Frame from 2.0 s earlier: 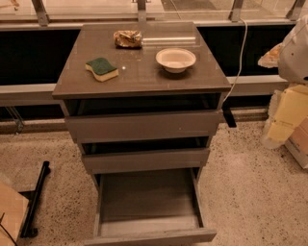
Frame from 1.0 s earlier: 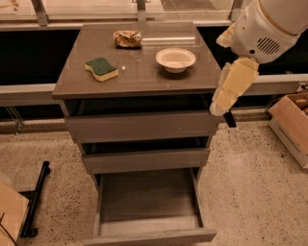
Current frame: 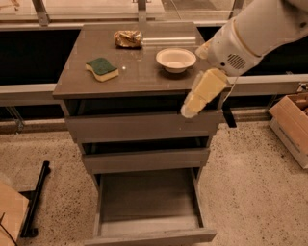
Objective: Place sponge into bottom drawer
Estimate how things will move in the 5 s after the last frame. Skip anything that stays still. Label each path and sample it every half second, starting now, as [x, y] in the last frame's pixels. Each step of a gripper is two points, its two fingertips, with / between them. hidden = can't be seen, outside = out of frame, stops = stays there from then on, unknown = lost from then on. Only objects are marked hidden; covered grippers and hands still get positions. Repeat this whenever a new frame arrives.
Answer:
robot gripper: [187, 113]/[196, 52] [171, 109]/[182, 52] [155, 105]/[168, 52] [141, 100]/[156, 52] [129, 95]/[149, 51] [120, 91]/[144, 50] [115, 87]/[140, 50] [110, 86]/[136, 48] [102, 82]/[128, 45] [96, 79]/[122, 45] [90, 80]/[115, 49]

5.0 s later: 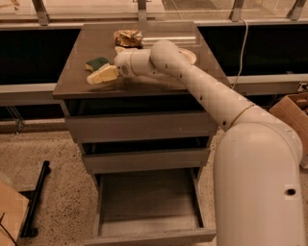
green and yellow sponge: [102, 69] [101, 69] [100, 68] [102, 66] [106, 65] [115, 79] [130, 100] [137, 125] [134, 137] [133, 148] [138, 161]
robot gripper: [90, 80]/[115, 49] [90, 78]/[111, 54] [91, 76]/[106, 59] [95, 73]/[108, 56] [100, 73]/[113, 55] [109, 88]/[122, 68] [125, 109]/[138, 88] [132, 134]/[143, 113] [130, 147]/[139, 126] [130, 156]/[138, 137] [135, 169]/[143, 152]

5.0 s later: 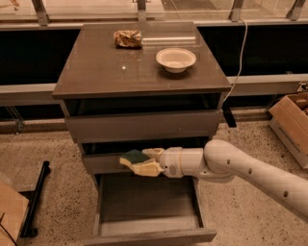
green and yellow sponge: [138, 161] [142, 171] [141, 171] [142, 167] [144, 164] [142, 167] [141, 172] [141, 184] [140, 197] [139, 204] [140, 208]
robot gripper: [135, 169]/[143, 152] [140, 178]/[146, 162] [140, 177]/[146, 162] [140, 174]/[147, 161] [142, 170]/[149, 157] [141, 171]/[147, 160] [141, 176]/[146, 167] [141, 187]/[146, 178] [141, 198]/[145, 190] [140, 206]/[144, 197] [141, 210]/[145, 201]

